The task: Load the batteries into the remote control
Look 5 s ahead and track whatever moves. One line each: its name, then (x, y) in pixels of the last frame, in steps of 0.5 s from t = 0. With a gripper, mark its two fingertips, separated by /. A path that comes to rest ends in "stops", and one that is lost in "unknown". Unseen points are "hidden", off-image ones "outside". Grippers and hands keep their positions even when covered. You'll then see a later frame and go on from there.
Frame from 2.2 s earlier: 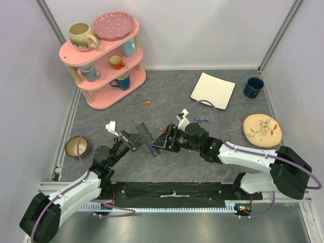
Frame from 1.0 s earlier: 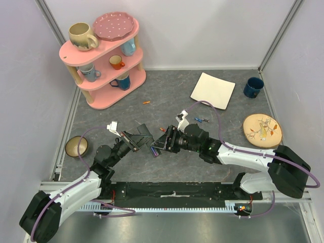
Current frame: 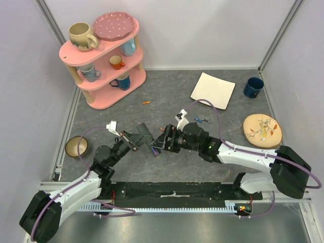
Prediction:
robot's right gripper: (150, 145)/(159, 148) (150, 143)/(159, 144) (154, 146)/(162, 144) (153, 146)/(160, 144) (153, 146)/(159, 145) (153, 146)/(158, 145) (153, 146)/(158, 144) (152, 146)/(160, 144) (157, 139)/(165, 136) (163, 143)/(173, 139) (168, 141)/(179, 138)

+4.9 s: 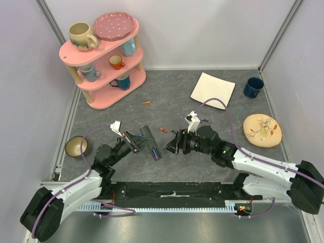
black remote control: (151, 143) (147, 145) (145, 146) (146, 147) stops
blue and purple battery: (155, 154) (152, 156) (149, 158) (150, 158) (151, 158) stops
robot's left gripper: (154, 138)/(154, 137) (150, 138)/(150, 138) (148, 140)/(148, 140) (148, 140)/(148, 140) stops
robot's right gripper: (164, 147)/(173, 144) (177, 136)/(189, 132) (174, 132)/(182, 128) (175, 133)/(181, 130) (174, 132)/(179, 129) (175, 130)/(177, 129) (182, 133)/(182, 133) (185, 136)/(189, 135) (188, 139)/(192, 138) (185, 137)/(190, 135) (185, 138)/(188, 136)

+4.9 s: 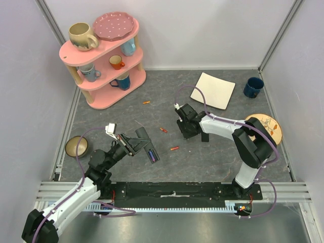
black remote control: (148, 145) (148, 145) (150, 145) (153, 143) (152, 141) stops
blue and purple battery: (152, 156) (152, 156) (154, 156) (157, 154) (156, 152) stops
black battery: hidden hidden hidden (179, 130) (172, 138) (165, 146) (160, 151) stops
robot's left gripper: (150, 139)/(150, 139) (151, 139)/(151, 139) (153, 139)/(153, 139) (157, 137)/(157, 137) (158, 138)/(158, 137) (155, 133)/(155, 133) (153, 133)/(154, 133) stops
robot's right gripper: (185, 137)/(189, 136) (186, 138)/(187, 137) (188, 136)/(188, 136) (177, 137)/(177, 137) (168, 151)/(168, 151) (164, 155)/(164, 155) (162, 154)/(162, 154) (162, 153)/(162, 153) (162, 152)/(162, 152) stops

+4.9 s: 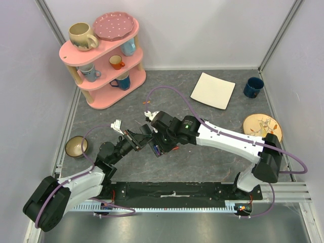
black remote control: (152, 140) (152, 140) (152, 141) (152, 141) (153, 142) (154, 143) (154, 144) stops
blue and purple battery: (156, 151) (156, 151) (156, 151) (157, 152) (157, 153) (157, 154) (158, 155) stops
robot's left gripper: (154, 136)/(154, 135) (154, 136)/(154, 135) (154, 136)/(154, 135) (155, 137)/(155, 136) (155, 137)/(155, 136) (156, 137)/(156, 137) (157, 140)/(157, 139) stops
robot's right gripper: (161, 150)/(161, 150) (160, 150)/(162, 149) (159, 150)/(163, 148) (159, 150)/(163, 147) (158, 148)/(163, 145) (160, 140)/(168, 134) (167, 150)/(176, 140) (165, 159)/(171, 148) (164, 161)/(169, 151) (164, 161)/(169, 151) (164, 163)/(169, 153)

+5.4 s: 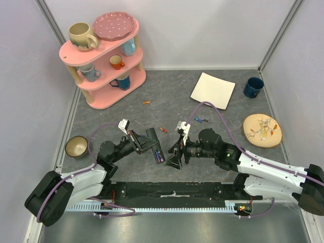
robot's right gripper: (163, 163)/(168, 152) (161, 160)/(166, 151) (161, 159)/(165, 151) (161, 159)/(165, 151) (160, 159)/(164, 151) (161, 162)/(165, 152) (162, 163)/(166, 154) (162, 161)/(166, 153) (161, 159)/(165, 152) (160, 155)/(164, 150) (160, 155)/(164, 148)

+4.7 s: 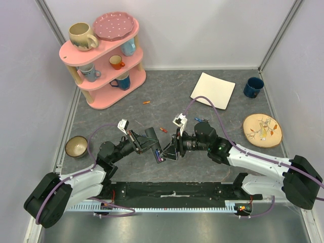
robot's right gripper: (160, 155)/(164, 150) (159, 154)/(163, 148) (158, 154)/(162, 151) (158, 155)/(162, 151) (156, 160)/(160, 157) (156, 161)/(159, 157) (175, 128)/(188, 124) (200, 134)/(214, 134) (200, 136)/(212, 135) stops

